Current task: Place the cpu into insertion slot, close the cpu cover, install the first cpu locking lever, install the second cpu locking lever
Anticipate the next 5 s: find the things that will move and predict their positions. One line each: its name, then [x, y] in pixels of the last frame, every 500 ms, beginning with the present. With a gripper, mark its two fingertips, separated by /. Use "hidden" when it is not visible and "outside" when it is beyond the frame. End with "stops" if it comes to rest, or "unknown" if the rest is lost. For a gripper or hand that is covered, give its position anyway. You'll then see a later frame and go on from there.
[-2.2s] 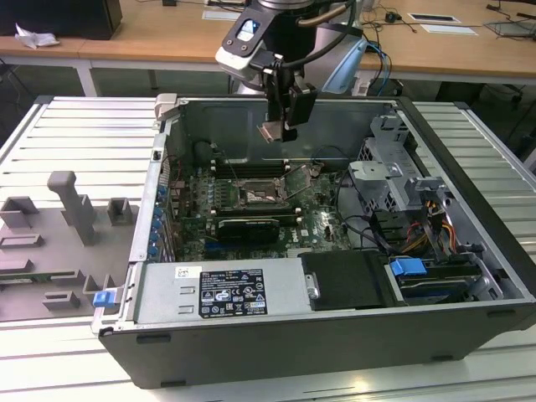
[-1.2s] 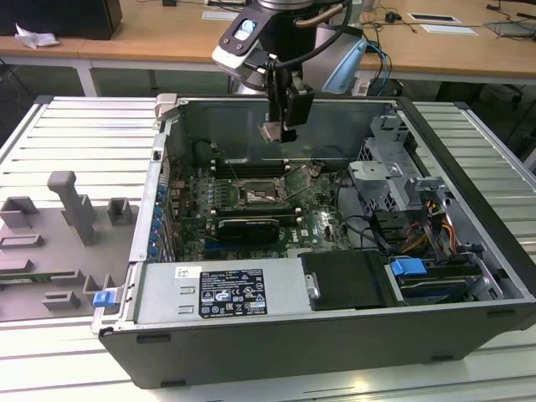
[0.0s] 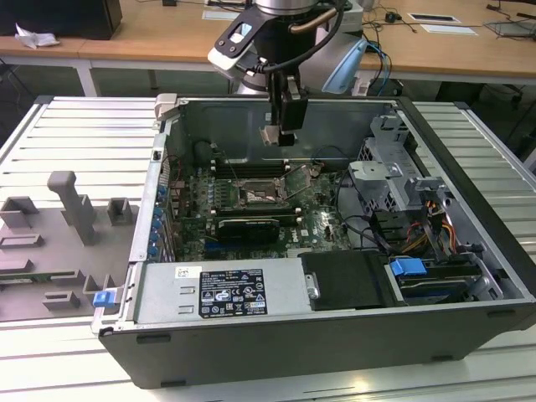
gripper: [285, 149]/[279, 131] [285, 151]/[279, 133] [285, 152]/[278, 134] [285, 153]/[278, 135] [284, 154]/[278, 136] [284, 156]/[278, 138] stops

